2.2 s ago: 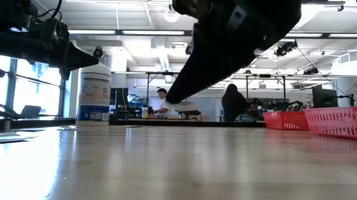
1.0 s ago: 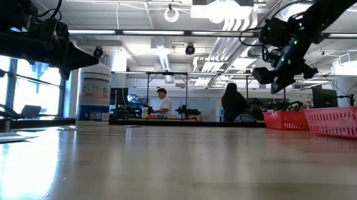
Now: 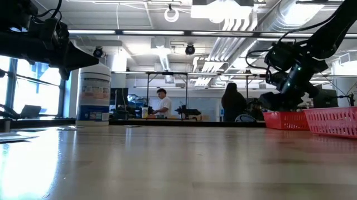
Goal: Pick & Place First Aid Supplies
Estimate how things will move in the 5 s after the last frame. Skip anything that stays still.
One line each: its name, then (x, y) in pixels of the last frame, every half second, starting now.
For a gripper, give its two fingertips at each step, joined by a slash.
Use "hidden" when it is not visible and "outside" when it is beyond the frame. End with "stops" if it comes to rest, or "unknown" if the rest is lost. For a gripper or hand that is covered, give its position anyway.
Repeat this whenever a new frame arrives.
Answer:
robot's left gripper: (98, 61)/(98, 61) (98, 61)/(98, 61) (98, 61)/(98, 61) (98, 61)/(98, 61) (98, 61)/(98, 61) (98, 61)/(98, 61) (99, 60)/(99, 60) (103, 72)/(103, 72) (110, 95)/(113, 93) (130, 108)/(135, 108) (135, 125)/(140, 124)
robot's right gripper: (278, 113)/(280, 112) (226, 75)/(229, 75) (167, 83)/(170, 84) (127, 96)/(130, 96) (128, 96)/(131, 97) (123, 91)/(126, 91) (118, 90)/(118, 90) (132, 90)/(132, 90) (141, 80)/(141, 80) (151, 62)/(151, 62) (158, 72)/(158, 72)

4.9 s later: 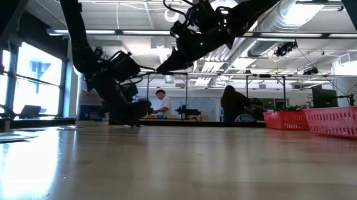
small white first aid packet: (133, 126) (148, 127) (150, 128) (149, 128) (149, 128) (149, 128) (147, 127) (147, 127) (155, 115) (162, 102) (170, 90)
robot's left gripper: (134, 124)/(139, 124) (147, 127)/(151, 125) (150, 119)/(153, 120) (154, 125)/(156, 127) (151, 126)/(153, 128) (153, 124)/(156, 126) (148, 133)/(150, 134) (149, 133)/(149, 133) (155, 118)/(155, 118) (163, 93)/(163, 93) (173, 78)/(173, 78)
robot's right gripper: (157, 70)/(157, 70) (159, 74)/(159, 74) (160, 71)/(160, 71) (162, 73)/(162, 73) (164, 77)/(164, 77) (167, 82)/(167, 82) (165, 81)/(165, 81) (174, 77)/(174, 77) (182, 89)/(182, 89) (183, 97)/(182, 96) (176, 88)/(175, 86)

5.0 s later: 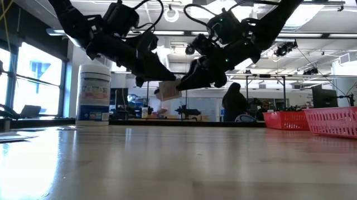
robot's left gripper: (173, 78)/(173, 78) (175, 75)/(175, 75) (162, 76)/(163, 72) (153, 92)/(156, 90) (155, 92)/(157, 89) (155, 92)/(158, 89) (156, 89)/(159, 85) (139, 79)/(141, 74) (67, 101)/(74, 101) (53, 116)/(62, 116) (37, 122)/(46, 123)
robot's right gripper: (176, 88)/(175, 86) (174, 85)/(173, 85) (202, 92)/(202, 92) (312, 77)/(312, 77) (353, 111)/(353, 111) (353, 112)/(353, 112) (345, 117)/(343, 116) (307, 82)/(305, 81) (221, 57)/(219, 58) (217, 59)/(216, 60) (216, 60)/(215, 61)

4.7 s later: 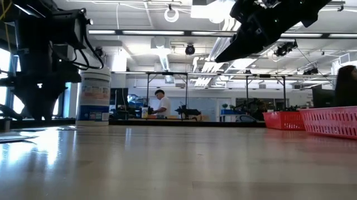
small white first aid packet: (31, 130) (31, 130) (84, 131) (84, 131) (85, 131) (90, 131) (98, 131) (101, 131) (102, 131) (105, 131) (111, 131)
thin wrapped bandage: (67, 129) (67, 129) (100, 129) stops
robot's left gripper: (42, 117)/(51, 117) (40, 129)/(49, 130) (87, 119)/(94, 116) (96, 115)/(99, 114) (90, 130)/(92, 132) (94, 132)/(94, 133) (108, 127)/(108, 127) (112, 120)/(112, 120) (95, 122)/(95, 124) (94, 134)/(94, 136) (99, 142)/(99, 142)
robot's right gripper: (216, 60)/(215, 61) (216, 60)/(215, 61) (215, 60)/(215, 61) (215, 60)/(214, 62) (215, 60)/(214, 62) (215, 60)/(214, 62) (202, 68)/(201, 70) (190, 84)/(189, 85) (189, 84)/(188, 85) (186, 79)/(186, 80) (184, 75)/(184, 76)

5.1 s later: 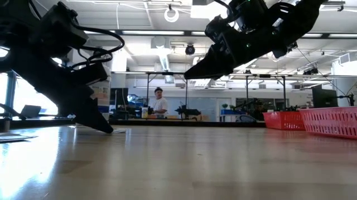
small white first aid packet: (112, 131) (118, 132) (122, 132) (127, 132) (125, 131) (121, 129) (139, 104) (158, 83) (169, 77) (181, 70) (272, 83)
robot's left gripper: (100, 142)/(100, 142) (114, 138)/(114, 138) (133, 122)/(135, 123) (131, 137)/(135, 139) (121, 145)/(121, 146) (124, 140)/(124, 140) (150, 98)/(150, 98) (173, 63)/(173, 63) (178, 49)/(178, 49) (176, 37)/(177, 26) (168, 42)/(169, 34)
robot's right gripper: (184, 75)/(184, 76) (159, 90)/(158, 90) (152, 105)/(152, 104) (153, 107)/(154, 106) (157, 107)/(157, 106) (177, 97)/(176, 96) (184, 90)/(182, 87) (179, 80)/(174, 73) (171, 66)/(170, 65) (186, 79)/(186, 79) (311, 83)/(311, 83)

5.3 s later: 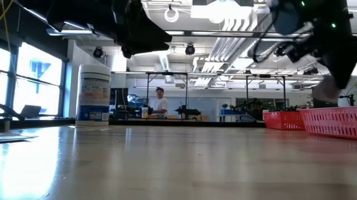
small white first aid packet: (327, 91) (329, 102) hidden hidden hidden hidden hidden hidden hidden hidden hidden
thin wrapped bandage: (100, 129) (100, 129) (100, 129) (100, 129) (100, 129) (100, 129) (100, 129) (110, 130) (123, 130) (139, 132) (144, 133)
robot's left gripper: (166, 48)/(168, 40) (164, 52)/(167, 44) (162, 50)/(164, 41) (108, 63)/(106, 52) (96, 99)/(105, 96) (95, 122)/(106, 123) (101, 128)/(107, 128) (112, 127)/(118, 127) (123, 133)/(123, 133) (149, 125)/(149, 125) (138, 114)/(138, 114)
robot's right gripper: (346, 86)/(346, 86) (348, 99)/(348, 99) (355, 107)/(352, 106) (292, 81)/(288, 78) (215, 62)/(212, 63) (213, 60)/(210, 61) (212, 59)/(209, 60) (208, 56)/(206, 57) (208, 55)/(205, 57) (204, 58)/(201, 60) (194, 76)/(190, 75)

